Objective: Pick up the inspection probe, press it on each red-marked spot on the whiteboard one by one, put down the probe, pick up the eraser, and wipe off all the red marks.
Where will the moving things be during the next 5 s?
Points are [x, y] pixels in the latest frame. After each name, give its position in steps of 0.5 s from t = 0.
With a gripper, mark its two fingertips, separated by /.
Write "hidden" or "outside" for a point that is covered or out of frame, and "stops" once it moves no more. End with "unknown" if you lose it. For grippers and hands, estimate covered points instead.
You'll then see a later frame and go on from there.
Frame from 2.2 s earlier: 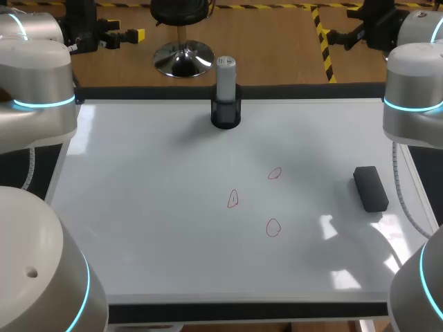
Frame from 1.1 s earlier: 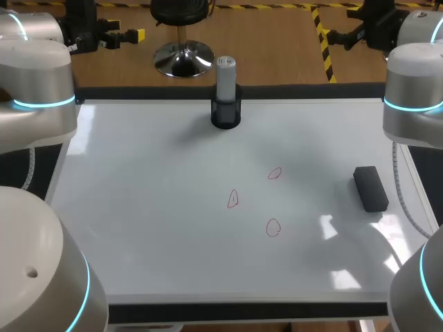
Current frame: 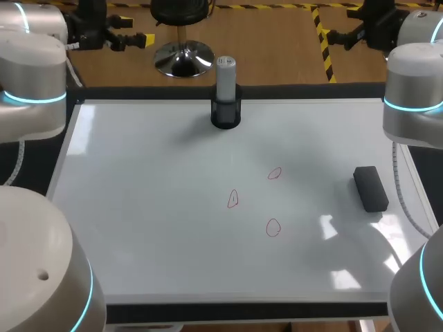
robot's left gripper: [133, 22]/[152, 35] [136, 25]/[149, 40] [139, 27]/[145, 46] [146, 33]/[147, 52] [163, 42]/[159, 63] [177, 50]/[172, 70] [189, 54]/[183, 75] [201, 57]/[194, 77] [215, 64]/[209, 82] [227, 71]/[220, 89] [235, 74]/[228, 92]

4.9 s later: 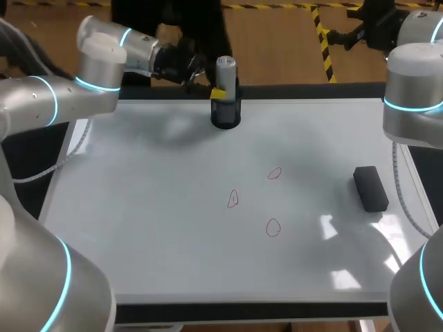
light grey inspection probe: [226, 89] [226, 89] [226, 89] [226, 88] [226, 86] [226, 85] [226, 85] [227, 83] [230, 77] [230, 67] [228, 56]
robot's left gripper: [233, 74]/[226, 92] [235, 76]/[229, 93] [238, 77]/[232, 95] [239, 80]/[235, 93] [239, 79]/[235, 90] [239, 79]/[235, 90] [239, 79]/[235, 90] [239, 79]/[235, 90] [244, 70]/[240, 82] [243, 60]/[238, 73] [239, 51]/[234, 64]

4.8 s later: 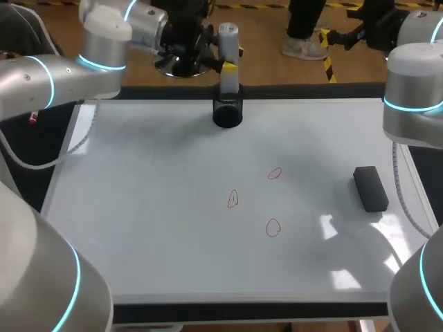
light grey inspection probe: [229, 59] [227, 52] [226, 44] [226, 46] [226, 53] [226, 58] [226, 59] [226, 59] [224, 61] [219, 73] [213, 91]
robot's left gripper: [243, 52]/[238, 65] [238, 45]/[234, 59] [241, 39]/[235, 53] [241, 41]/[235, 56] [241, 47]/[236, 62] [241, 52]/[236, 68] [241, 53]/[236, 68] [241, 53]/[236, 68] [240, 55]/[235, 70] [235, 66]/[230, 81] [231, 83]/[226, 99]

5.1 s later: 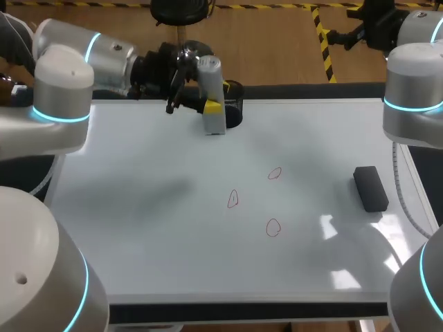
light grey inspection probe: [212, 95] [214, 114] [216, 134] [218, 148] [220, 154] [224, 160] [228, 164] [230, 168] [233, 170] stops
robot's left gripper: [229, 87]/[224, 104] [232, 109]/[227, 126] [236, 126]/[231, 144] [232, 141]/[228, 159] [237, 146]/[233, 164] [241, 152]/[237, 169] [243, 156]/[239, 173] [246, 159]/[242, 176] [249, 164]/[244, 181] stops

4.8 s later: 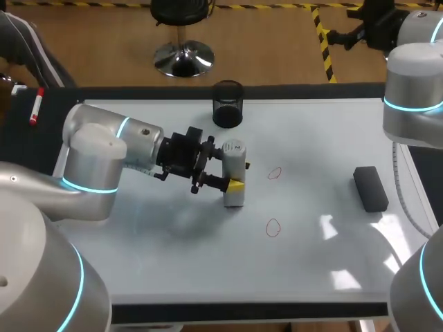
robot's right gripper: [321, 31]/[344, 14] [321, 31]/[344, 14] [321, 31]/[344, 14] [320, 33]/[342, 13] [333, 34]/[352, 9] [353, 31]/[373, 6] [362, 32]/[386, 11] [365, 40]/[393, 23] [365, 40]/[393, 24] [371, 45]/[400, 31] [381, 65]/[413, 56]

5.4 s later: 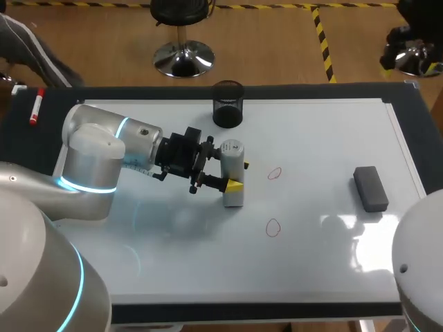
robot's right gripper: [385, 79]/[419, 74] [390, 104]/[427, 100] [383, 126]/[421, 123] [374, 143]/[411, 141] [371, 159]/[407, 156] [369, 169]/[403, 166] [363, 176]/[397, 172] [357, 183]/[390, 179] [354, 189]/[388, 185] [353, 194]/[387, 190] [354, 195]/[384, 192]

